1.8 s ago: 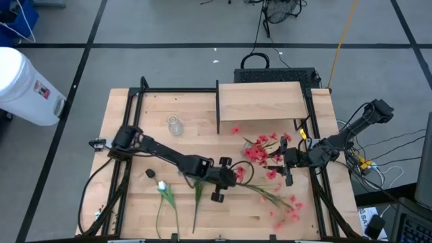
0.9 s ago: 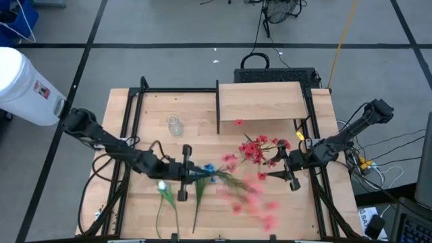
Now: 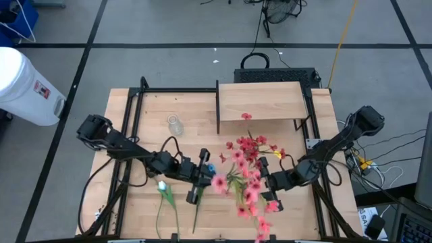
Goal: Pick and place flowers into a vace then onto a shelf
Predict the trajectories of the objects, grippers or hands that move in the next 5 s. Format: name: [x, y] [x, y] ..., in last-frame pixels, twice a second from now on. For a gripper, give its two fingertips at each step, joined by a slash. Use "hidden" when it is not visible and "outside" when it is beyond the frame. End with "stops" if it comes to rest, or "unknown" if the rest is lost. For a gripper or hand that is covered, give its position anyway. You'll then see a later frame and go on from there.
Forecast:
pink flower sprig: [244, 190] [263, 201] [282, 206] [259, 204] [236, 202] [213, 200] [216, 199] [218, 198] [218, 195] [217, 193] [217, 192]
robot's left gripper: [223, 182]/[223, 183] [236, 189]/[236, 190] [241, 194]/[241, 195] [242, 193]/[241, 194] [241, 193]/[241, 194] [241, 195]/[240, 197] [241, 196]/[240, 197] [240, 195]/[240, 196] [240, 195]/[240, 196] [241, 192]/[241, 193] [241, 192]/[240, 195]
robot's right gripper: [247, 194]/[244, 184] [246, 193]/[243, 183] [246, 193]/[243, 183] [240, 196]/[237, 186] [238, 196]/[236, 190] [238, 194]/[238, 193] [240, 197]/[239, 195] [240, 199]/[237, 191] [239, 199]/[236, 190] [236, 197]/[233, 189] [236, 195]/[236, 195]

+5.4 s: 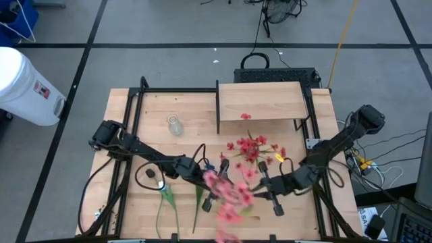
pink flower sprig: [231, 200] [275, 206] [285, 168] [294, 129] [296, 99] [265, 103] [256, 108] [248, 113] [241, 125] [240, 123] [242, 121]
robot's left gripper: [242, 191]/[239, 198] [243, 188]/[241, 194] [243, 188]/[241, 195] [243, 188]/[241, 194] [244, 186]/[241, 193] [244, 185]/[242, 192] [244, 185]/[242, 192] [244, 185]/[242, 192] [244, 185]/[241, 192] [243, 186]/[241, 192] [239, 183]/[238, 190]
robot's right gripper: [246, 195]/[246, 195] [262, 184]/[262, 184] [269, 156]/[269, 156] [279, 122]/[279, 122] [272, 129]/[272, 129] [261, 136]/[261, 136] [255, 142]/[255, 142] [252, 142]/[252, 141] [252, 143]/[252, 140] [253, 144]/[254, 138] [258, 154]/[258, 149]

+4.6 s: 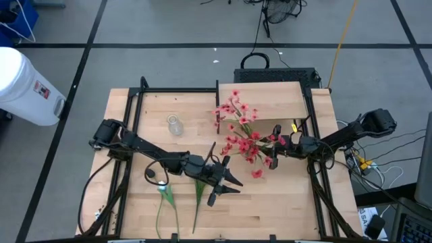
blue flower sprig: [200, 188] [200, 188] [200, 188] [200, 188] [200, 188] [204, 189] [205, 190] [205, 190] [205, 189] [208, 184] [204, 179]
robot's left gripper: [243, 186]/[241, 192] [235, 181]/[235, 188] [219, 184]/[221, 190] [208, 193]/[211, 197] [197, 199]/[200, 203] [199, 202]/[202, 205] [202, 207]/[205, 211] [199, 208]/[202, 211] [201, 206]/[205, 212] [202, 201]/[204, 203] [196, 193]/[196, 193]
robot's right gripper: [254, 144]/[255, 139] [259, 157]/[259, 152] [266, 169]/[266, 164] [269, 174]/[268, 168] stops

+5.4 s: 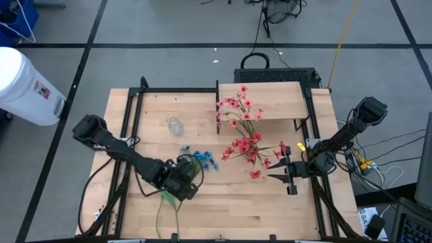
blue flower sprig: [196, 169] [195, 168] [199, 168] [202, 163] [190, 136] [180, 110] [176, 115] [171, 133] [162, 133] [142, 83] [139, 73]
white tulip: [169, 202] [169, 202] [164, 203] [156, 205] stops
robot's left gripper: [191, 177]/[192, 178] [186, 178]/[194, 187] [186, 179]/[192, 186] [191, 175]/[192, 176] [189, 149]/[189, 149] [174, 119]/[175, 119] [169, 113]/[169, 113] [168, 150]/[168, 151] [160, 147]/[161, 148] [146, 108]/[147, 108] [131, 83]/[132, 84]

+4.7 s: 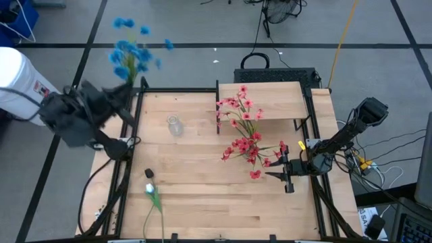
blue flower sprig: [133, 59] [144, 82] [155, 85] [167, 88] [174, 91] [168, 93] [169, 99] [172, 104] [173, 107] [175, 111] [176, 112]
robot's left gripper: [134, 83]/[134, 83] [142, 101]/[142, 101] [174, 141]/[174, 141] [170, 111]/[170, 112] [178, 103]/[178, 103] [170, 105]/[170, 105] [170, 105]/[170, 106] [171, 107]/[174, 110] [169, 113]/[170, 117] [168, 117]/[170, 120] [169, 141]/[169, 145]

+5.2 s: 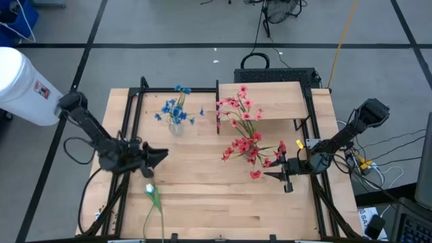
white tulip: [156, 205] [156, 205] [156, 205] [156, 205] [156, 205] [157, 203] [156, 203] [155, 204] [157, 202] [163, 192] [169, 179]
black tulip: [151, 198] [151, 198] [151, 198] [151, 198] [151, 198] [151, 198] [151, 198] [149, 198] [149, 198] [159, 184] [173, 167]
robot's left gripper: [168, 151]/[169, 154] [179, 182]/[181, 185] [176, 208]/[179, 210] [164, 218]/[168, 219] [157, 207]/[162, 207] [159, 205]/[164, 205] [161, 208]/[166, 209] [152, 205]/[157, 205] [158, 200]/[163, 201] [161, 196]/[166, 197] [166, 187]/[167, 187]

